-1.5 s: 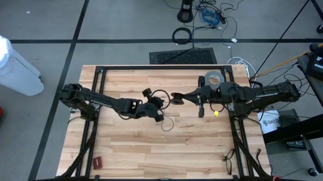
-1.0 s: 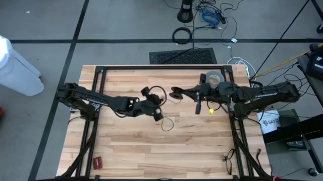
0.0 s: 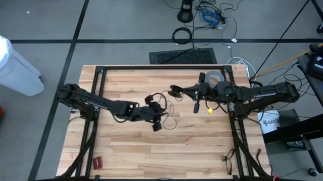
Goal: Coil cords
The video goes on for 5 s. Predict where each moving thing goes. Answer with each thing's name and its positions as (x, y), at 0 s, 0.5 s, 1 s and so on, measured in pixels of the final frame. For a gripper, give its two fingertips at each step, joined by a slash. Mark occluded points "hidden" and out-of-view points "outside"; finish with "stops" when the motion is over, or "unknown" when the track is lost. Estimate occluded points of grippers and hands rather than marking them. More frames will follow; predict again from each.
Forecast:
black spool: (175, 92) (176, 92) (176, 93) (177, 93) (177, 93) (177, 93) (176, 93) (175, 94) (174, 94) (173, 96) (172, 100)
thin black cord: (170, 109) (170, 109) (170, 110) (170, 110) (170, 110) (171, 110) (170, 110) (169, 108) (166, 107) (162, 107) (159, 104)
robot's left gripper: (166, 109)/(167, 112) (158, 108)/(160, 114) (171, 102)/(173, 107) (174, 103)/(176, 108) (176, 102)/(178, 108) (178, 104)/(178, 105) (182, 107)/(182, 107) (165, 104)/(165, 105) (155, 104)/(155, 104) (146, 100)/(146, 100) (141, 88)/(141, 88)
robot's right gripper: (180, 90)/(180, 90) (181, 90)/(181, 90) (181, 91)/(181, 91) (181, 91)/(181, 91) (181, 91)/(181, 91) (181, 91)/(181, 91) (180, 91)/(180, 91) (180, 92)/(180, 92) (178, 92)/(178, 92) (178, 94)/(178, 94) (177, 97)/(177, 97)

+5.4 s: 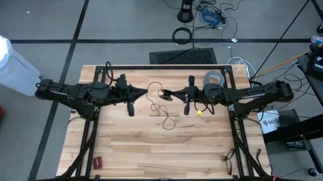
black spool: (166, 95) (163, 90) (163, 87) (166, 88) (170, 90) (175, 91) (181, 94) (186, 98) stops
thin black cord: (159, 106) (165, 108) (169, 112) (172, 113) stops
robot's left gripper: (148, 90)/(148, 90) (164, 97)/(164, 97) (175, 109)/(175, 109) (171, 106)/(171, 106) (167, 105)/(167, 105) (167, 110)/(168, 114) (172, 115)/(174, 120) (180, 117)/(182, 121) (179, 118)/(182, 122) (179, 114)/(181, 119) (181, 112)/(183, 116)
robot's right gripper: (171, 94)/(171, 94) (167, 87)/(167, 87) (167, 85)/(167, 85) (170, 86)/(170, 86) (175, 88)/(175, 88) (179, 89)/(179, 89) (184, 92)/(184, 92) (191, 96)/(191, 96) stops

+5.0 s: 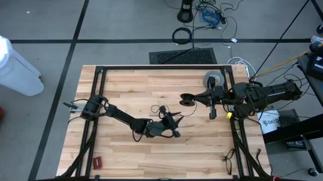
black spool: (187, 100) (187, 101) (188, 104) (187, 107) (182, 107) (170, 101) (163, 95) (162, 93) (162, 90) (162, 89) (168, 92)
thin black cord: (172, 114) (171, 114) (168, 114) (164, 113) (161, 111) (158, 115) (159, 114) (160, 114) (161, 115) (161, 116) (163, 116)
robot's left gripper: (181, 112)/(183, 116) (178, 111)/(178, 111) (169, 110)/(169, 111) (153, 105)/(154, 105) (146, 99)/(146, 99) (149, 99)/(149, 99) (153, 94)/(153, 94) (168, 99)/(168, 99) (171, 103)/(171, 103) (165, 103)/(165, 103) (162, 106)/(162, 106)
robot's right gripper: (191, 98)/(191, 98) (191, 98)/(191, 98) (192, 102)/(192, 102) (192, 104)/(192, 104) (186, 104)/(186, 104) (176, 99)/(176, 99) (168, 94)/(168, 94) (165, 86)/(165, 86) (165, 85)/(165, 85) (167, 87)/(167, 87) (174, 91)/(174, 91)

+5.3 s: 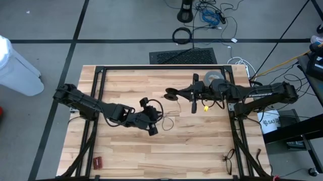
black spool: (172, 95) (172, 102) (175, 102) (178, 102) (178, 102) (178, 102) (178, 103) (178, 103) (177, 105) (176, 107) (174, 111)
thin black cord: (164, 117) (164, 119) (164, 119) (165, 119) (165, 119) (165, 119) (165, 119) (165, 119) (164, 119) (162, 119) (158, 118)
robot's left gripper: (162, 112)/(162, 114) (158, 112)/(160, 116) (151, 116)/(152, 120) (155, 116)/(156, 120) (165, 116)/(165, 121) (170, 114)/(171, 123) (172, 113)/(174, 122) (172, 114)/(173, 120) (168, 112)/(168, 113) (156, 108)/(156, 108) (145, 102)/(145, 102)
robot's right gripper: (176, 92)/(176, 92) (176, 99)/(176, 99) (179, 99)/(179, 99) (182, 99)/(182, 99) (182, 100)/(182, 100) (182, 99)/(182, 99) (182, 101)/(182, 101) (182, 101)/(182, 101) (182, 101)/(182, 101) (182, 103)/(182, 103) (177, 109)/(177, 109)

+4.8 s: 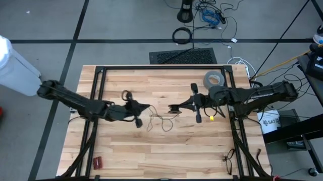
black spool: (175, 109) (173, 113) (167, 108) (159, 101) (156, 93) (155, 90) (155, 91) (155, 94) (154, 97) (154, 100) (156, 101)
thin black cord: (161, 119) (153, 115) (149, 113) (149, 113) (158, 115) (162, 115) (163, 117) (164, 121) stops
robot's left gripper: (150, 105)/(150, 105) (142, 100)/(142, 100) (143, 98)/(143, 98) (146, 94)/(146, 94) (157, 96)/(157, 96) (164, 97)/(164, 97) (167, 99)/(167, 99) (169, 108)/(169, 108) (165, 112)/(165, 112) (164, 112)/(165, 115) (162, 111)/(163, 115)
robot's right gripper: (178, 106)/(178, 106) (177, 110)/(177, 110) (171, 107)/(171, 107) (163, 98)/(163, 98) (161, 91)/(161, 91) (160, 89)/(160, 89) (160, 91)/(160, 91) (160, 93)/(160, 93) (159, 96)/(159, 96) (159, 98)/(159, 98) (159, 99)/(159, 99)

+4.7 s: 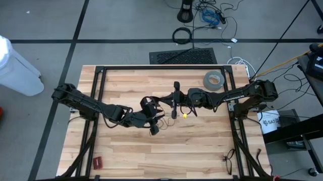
black spool: (154, 102) (158, 101) (160, 101) (164, 102) (168, 102) (172, 101) (176, 100) (177, 100) (178, 103) (174, 105) (166, 104)
thin black cord: (163, 120) (163, 123) (165, 124) (166, 124) (166, 124) (167, 124) (169, 124) (168, 124) (164, 123) (159, 123) (158, 124)
robot's left gripper: (163, 110)/(165, 115) (161, 111)/(163, 115) (158, 106)/(158, 108) (156, 124)/(156, 126) (167, 117)/(170, 122) (179, 113)/(181, 118) (181, 113)/(183, 118) (180, 114)/(181, 115) (163, 109)/(163, 109) (157, 105)/(157, 105) (158, 105)/(158, 105)
robot's right gripper: (159, 99)/(159, 99) (162, 99)/(162, 99) (164, 99)/(164, 99) (165, 99)/(165, 99) (173, 100)/(173, 100) (182, 99)/(182, 99) (181, 97)/(181, 97) (182, 97)/(182, 97) (182, 100)/(182, 100) (179, 104)/(179, 104) (170, 103)/(170, 103)

